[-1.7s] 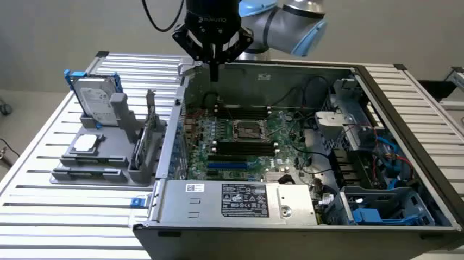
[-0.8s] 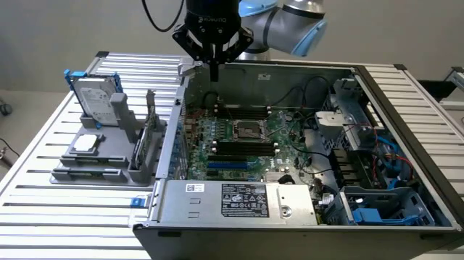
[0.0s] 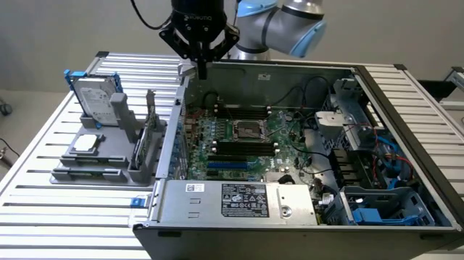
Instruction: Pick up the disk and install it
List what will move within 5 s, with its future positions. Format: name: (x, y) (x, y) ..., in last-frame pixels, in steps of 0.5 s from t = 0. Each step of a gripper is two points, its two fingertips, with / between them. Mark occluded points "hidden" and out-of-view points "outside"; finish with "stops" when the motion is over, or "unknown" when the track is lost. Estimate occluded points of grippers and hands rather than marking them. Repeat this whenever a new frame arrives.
gripper: (208, 82)/(207, 82) (196, 80)/(195, 80) (184, 77)/(184, 77) (172, 75)/(172, 75) (161, 73)/(161, 73) (150, 71)/(149, 71) (139, 69)/(138, 69) (127, 68)/(127, 68) (117, 65)/(117, 65) (107, 63)/(106, 63) (96, 62)/(96, 62)

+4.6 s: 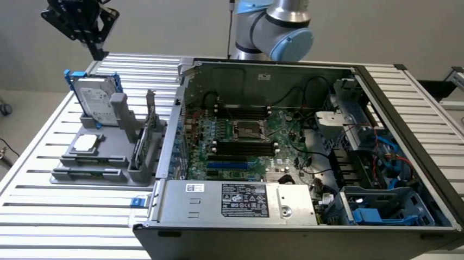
gripper: (105, 63)/(104, 63) (94, 62)/(94, 62) (85, 60)/(84, 60) (81, 58)/(81, 58) stops

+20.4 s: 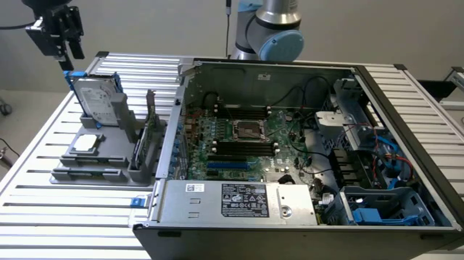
gripper: (80, 63)/(72, 73) (81, 62)/(72, 74) (82, 65)/(72, 77) (83, 69)/(74, 81) (84, 72)/(76, 84) (86, 75)/(78, 87) (87, 77)/(80, 89) (88, 79)/(80, 91) (88, 81)/(81, 94) stops

